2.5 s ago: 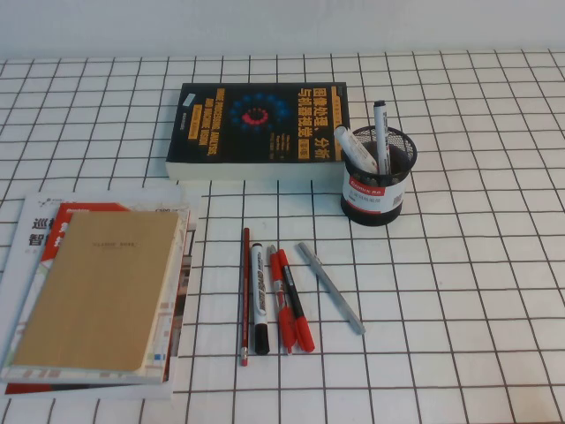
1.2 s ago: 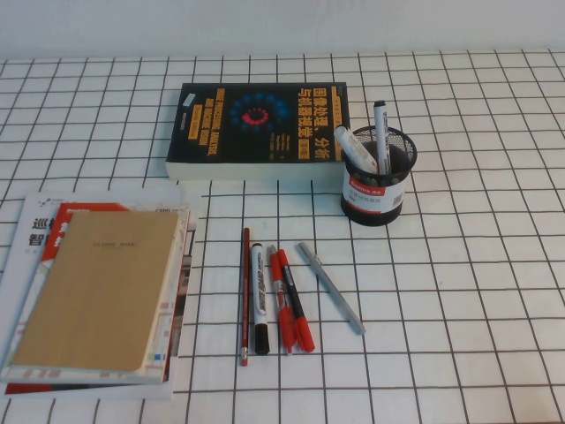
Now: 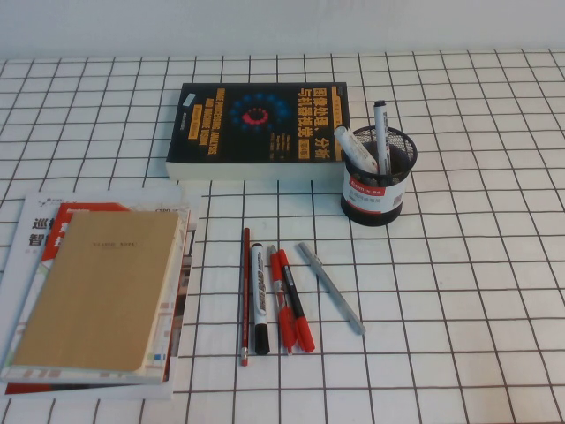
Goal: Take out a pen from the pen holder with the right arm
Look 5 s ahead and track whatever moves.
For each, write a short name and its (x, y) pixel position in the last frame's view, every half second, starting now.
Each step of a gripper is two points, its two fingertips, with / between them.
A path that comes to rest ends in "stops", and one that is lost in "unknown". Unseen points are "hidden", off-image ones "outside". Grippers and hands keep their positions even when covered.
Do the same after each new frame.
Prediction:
black robot gripper: outside outside outside outside (402, 168)/(407, 148) (376, 170)/(388, 138) (355, 170)/(372, 130) (352, 166)/(371, 126) (349, 163)/(368, 124) (347, 143)/(366, 103) (345, 152)/(362, 115)

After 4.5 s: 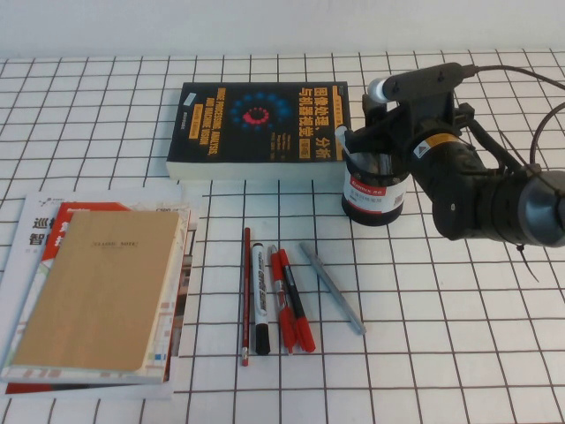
white marker with black cap: (383, 152) (382, 152) (384, 151) (402, 123) (408, 159) (370, 263) (330, 290) (309, 303) (319, 300) stops
black robot gripper: (347, 143)/(366, 103) (345, 152)/(362, 115) (345, 147)/(366, 116) (356, 104)/(370, 85) (360, 114)/(359, 97) (322, 206)/(319, 188) (282, 232)/(278, 217) (266, 244)/(262, 230) (273, 234)/(261, 212) (366, 236)/(350, 211) outside

